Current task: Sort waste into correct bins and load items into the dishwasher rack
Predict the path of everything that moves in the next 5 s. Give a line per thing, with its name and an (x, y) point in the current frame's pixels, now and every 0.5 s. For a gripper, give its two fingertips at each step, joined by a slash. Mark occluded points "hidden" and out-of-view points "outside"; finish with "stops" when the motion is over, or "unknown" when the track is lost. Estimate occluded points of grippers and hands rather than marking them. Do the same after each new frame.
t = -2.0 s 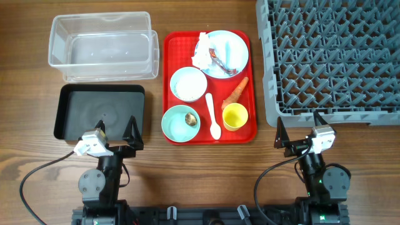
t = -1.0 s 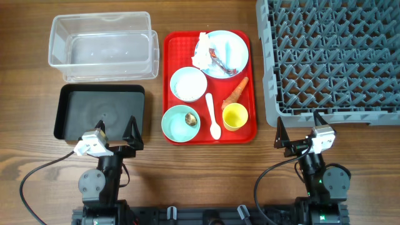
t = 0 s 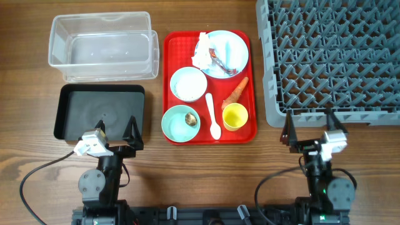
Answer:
crumpled white napkin: (202, 52) (202, 52) (202, 52) (202, 52) (202, 52) (202, 52) (202, 52) (204, 48) (209, 37) (214, 26) (158, 18)
red and silver wrapper: (221, 63) (221, 63) (221, 63) (221, 63) (221, 63) (221, 63) (221, 63) (220, 59) (218, 52) (216, 44) (162, 34)
robot's left gripper: (103, 121)/(132, 117) (100, 114)/(131, 113) (91, 99)/(127, 101) (110, 77)/(144, 74) (153, 75)/(185, 78) (180, 52)/(209, 57) (193, 33)/(221, 38) (201, 46)/(227, 50) (211, 55)/(214, 55) (213, 45)/(213, 45) (140, 18)/(140, 18)
robot's right gripper: (290, 111)/(328, 106) (304, 111)/(350, 106) (305, 98)/(361, 81) (288, 60)/(331, 35) (274, 49)/(307, 33) (273, 44)/(303, 39) (283, 47)/(314, 47) (283, 52)/(313, 53) stops

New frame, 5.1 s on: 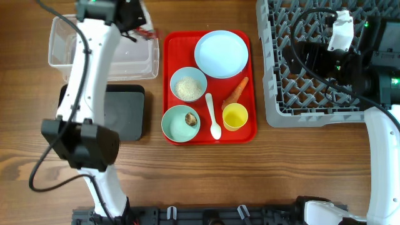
crumpled white napkin: (139, 17) (124, 52) (122, 51) stops
red and silver wrapper: (144, 31) (132, 54) stops
robot's left gripper: (126, 20)/(127, 20) (104, 46)/(132, 37) (116, 34)/(145, 26) (164, 61)/(197, 62) (170, 88)/(203, 89) (174, 108)/(203, 113) (205, 80)/(227, 84) (199, 83)/(212, 85) (201, 89)/(210, 90) (205, 88)/(205, 88) (205, 82)/(206, 82)

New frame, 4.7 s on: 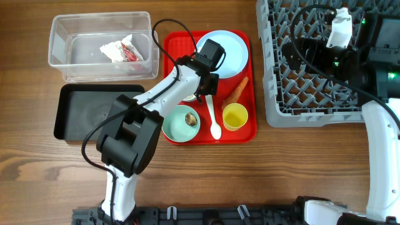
light blue bowl: (189, 84) (178, 87) (163, 90) (128, 99) (103, 104) (98, 103) (99, 99) (104, 94) (106, 91) stops
white rice: (188, 88) (178, 91) (162, 95) (126, 102) (98, 109) (91, 111) (92, 110) (97, 109) (101, 115) stops
robot's left gripper: (205, 87)/(205, 87) (206, 77)/(206, 77) (171, 91)/(171, 91) (134, 94)/(134, 93) (117, 94)/(118, 94) (103, 93)/(103, 93) (106, 90)/(106, 90) (106, 83)/(106, 83) (104, 77)/(104, 77) stops

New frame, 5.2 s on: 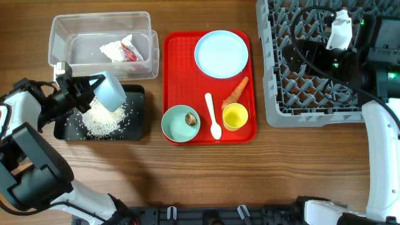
light blue bowl: (109, 91) (140, 78) (182, 67) (188, 72) (178, 69) (180, 74) (180, 74) hidden (180, 74) stops
robot's left gripper: (104, 77)/(104, 77) (131, 68)/(131, 68) (215, 74)/(215, 74) (205, 80)/(205, 80) (197, 76)/(197, 76) (192, 78)/(199, 81) (183, 66)/(202, 74) (189, 90)/(208, 100) (194, 82)/(214, 91) (182, 101)/(204, 109) (177, 118)/(201, 125)
robot's right gripper: (283, 51)/(313, 54) (283, 51)/(313, 54) (284, 52)/(314, 56) (283, 53)/(313, 57) (283, 53)/(313, 57) (284, 54)/(314, 58) (284, 55)/(314, 58) (284, 55)/(314, 59) (284, 58)/(313, 62) (283, 60)/(313, 65) (283, 61)/(313, 66)

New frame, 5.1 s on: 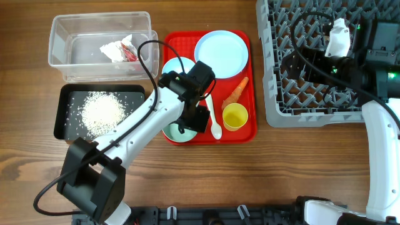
mint green bowl: (181, 124) (181, 124) hidden hidden hidden hidden hidden (126, 102) (99, 100) (103, 99) (104, 96)
robot's left gripper: (177, 120)/(200, 127) (173, 130)/(195, 136) (183, 134)/(203, 142) (187, 135)/(203, 141) (197, 134)/(199, 135) (198, 130)/(198, 130) (190, 107)/(190, 107) (137, 94)/(137, 94) (105, 88)/(105, 88) (109, 89)/(109, 89) (102, 86)/(102, 86)

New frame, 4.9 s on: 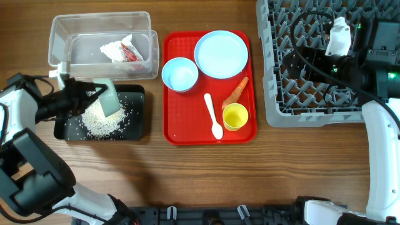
mint green bowl: (107, 97) (94, 93) (91, 93) (115, 96) (117, 93) (117, 88) (119, 88) (142, 74) (183, 98) (184, 105) (185, 111)
robot's left gripper: (107, 87)/(107, 87) (86, 82)/(86, 82) (86, 80)/(86, 80) (115, 86)/(115, 86) (114, 80)/(114, 80) (112, 76)/(112, 76) (114, 81)/(114, 81) (157, 67)/(157, 67) (202, 106)/(202, 106) (199, 114)/(199, 114) (194, 114)/(202, 118)

